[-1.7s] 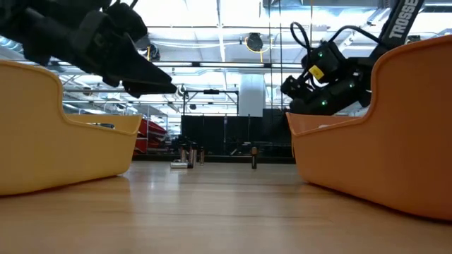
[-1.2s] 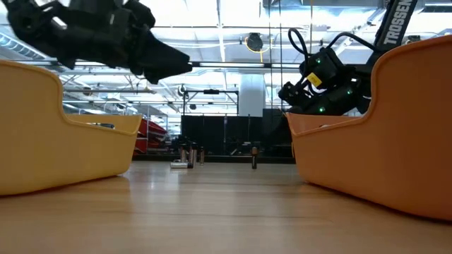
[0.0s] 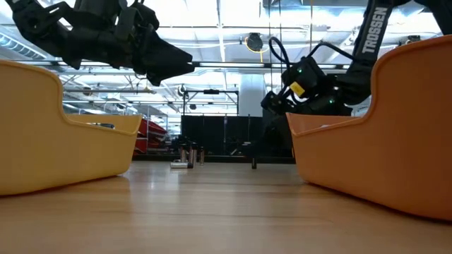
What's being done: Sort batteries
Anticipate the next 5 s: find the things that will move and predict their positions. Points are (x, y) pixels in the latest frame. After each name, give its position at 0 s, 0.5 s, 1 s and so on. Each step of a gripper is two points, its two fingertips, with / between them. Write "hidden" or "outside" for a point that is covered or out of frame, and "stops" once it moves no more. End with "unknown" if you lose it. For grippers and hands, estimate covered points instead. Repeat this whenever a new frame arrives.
black and copper battery: (254, 158) (255, 158) (256, 158) (263, 144) (279, 118) (313, 65) (358, 111) hidden hidden hidden hidden
robot's left gripper: (195, 67)/(192, 57) (195, 68)/(192, 57) (194, 68)/(192, 58) (194, 69)/(192, 59) (193, 72)/(191, 62) (188, 88)/(185, 79) (188, 90)/(185, 80) (186, 95)/(183, 87) (184, 100)/(182, 92) (182, 107)/(181, 99) (179, 114)/(179, 108)
robot's right gripper: (245, 161)/(247, 160) (247, 168)/(249, 167) (251, 169)/(251, 169) (258, 163)/(258, 162) (273, 136)/(273, 136) (304, 93)/(303, 94) (360, 149)/(356, 151) (345, 95)/(334, 106) (283, 88)/(282, 91) (285, 108)/(286, 110) (281, 119)/(282, 120)

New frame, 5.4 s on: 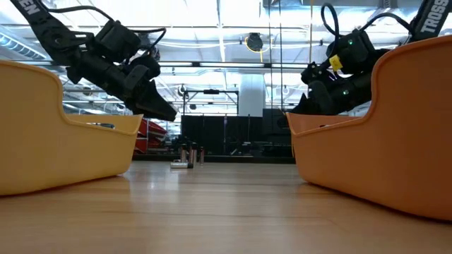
silver and black battery: (184, 155) (184, 155) (184, 155) (184, 155) (184, 155) (182, 143) (177, 99) (138, 77) (124, 50) (75, 49) hidden
robot's left gripper: (175, 119)/(176, 114) (171, 133)/(173, 132) (175, 149)/(176, 152) (185, 157)/(187, 158) (191, 155)/(192, 155) (189, 140)/(190, 140) (186, 99)/(186, 98) (153, 73)/(150, 69) (141, 46)/(137, 42) (100, 39)/(93, 33) (66, 104)/(57, 100)

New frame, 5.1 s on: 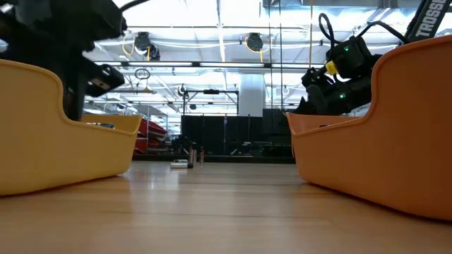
robot's left gripper: (72, 118)/(63, 115) (94, 99)/(76, 93) (179, 108)/(178, 109) (178, 137)/(181, 139) (178, 155)/(183, 157) (180, 160)/(185, 163) (185, 161)/(185, 161) (184, 138)/(184, 138) (168, 111)/(168, 111) (119, 80)/(119, 80) (159, 104)/(156, 103)

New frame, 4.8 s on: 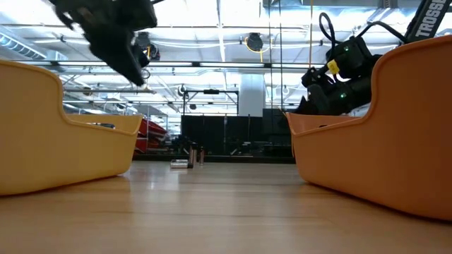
silver and black battery: (194, 155) (194, 155) (194, 155) (194, 155) (194, 155) (194, 155) (178, 123) (151, 71) (88, 95) hidden hidden
yellow plastic bin: (64, 129) (64, 129) (64, 129) (64, 129) (64, 129) (64, 129) (64, 129) (64, 129) (64, 129) (65, 120) (64, 126)
robot's left gripper: (140, 85)/(139, 84) (177, 119)/(175, 120) (191, 140)/(187, 143) (201, 135)/(197, 138) (200, 151)/(195, 154) (198, 152)/(196, 154) (204, 140)/(203, 141) (172, 58)/(167, 52) (98, 92)/(91, 86) (79, 143)/(73, 141) (74, 140)/(53, 131)

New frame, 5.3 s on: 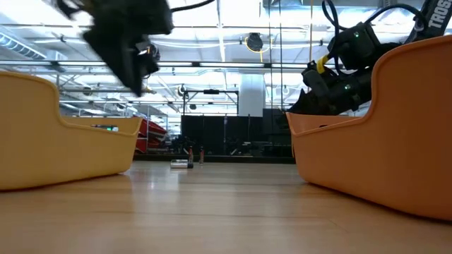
robot's left gripper: (136, 98)/(123, 87) (167, 107)/(165, 104) (167, 109)/(167, 108) (169, 109)/(170, 108) (169, 113)/(169, 113) (178, 109)/(178, 109) (178, 127)/(180, 127) (181, 146)/(184, 148) (178, 158)/(181, 161) (176, 169)/(177, 171) (177, 162)/(177, 162)
robot's right gripper: (277, 129)/(279, 132) (278, 130)/(280, 133) (278, 130)/(281, 134) (279, 132)/(281, 135) (279, 133)/(282, 136) (279, 133)/(282, 136) (277, 123)/(281, 126) (275, 122)/(279, 126) (275, 122)/(279, 126) (273, 115)/(276, 120) (272, 112)/(275, 117)

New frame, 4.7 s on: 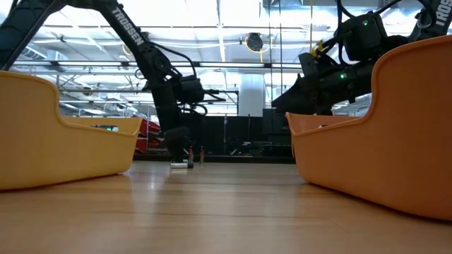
slim copper-tipped battery: (179, 162) (180, 149) (184, 116) (158, 97) (112, 97) hidden hidden hidden hidden hidden hidden
robot's left gripper: (176, 170)/(176, 171) (179, 150)/(179, 150) (185, 117)/(185, 117) (159, 97)/(158, 96) (122, 93)/(121, 92) (61, 111)/(59, 109) (47, 121)/(44, 120) (57, 123)/(54, 122) (69, 126)/(61, 123) (89, 96)/(79, 90) (164, 98)/(160, 98)
robot's right gripper: (272, 111)/(275, 116) (273, 114)/(276, 119) (273, 115)/(276, 119) (277, 123)/(280, 126) (277, 124)/(281, 127) (279, 131)/(283, 133) stops

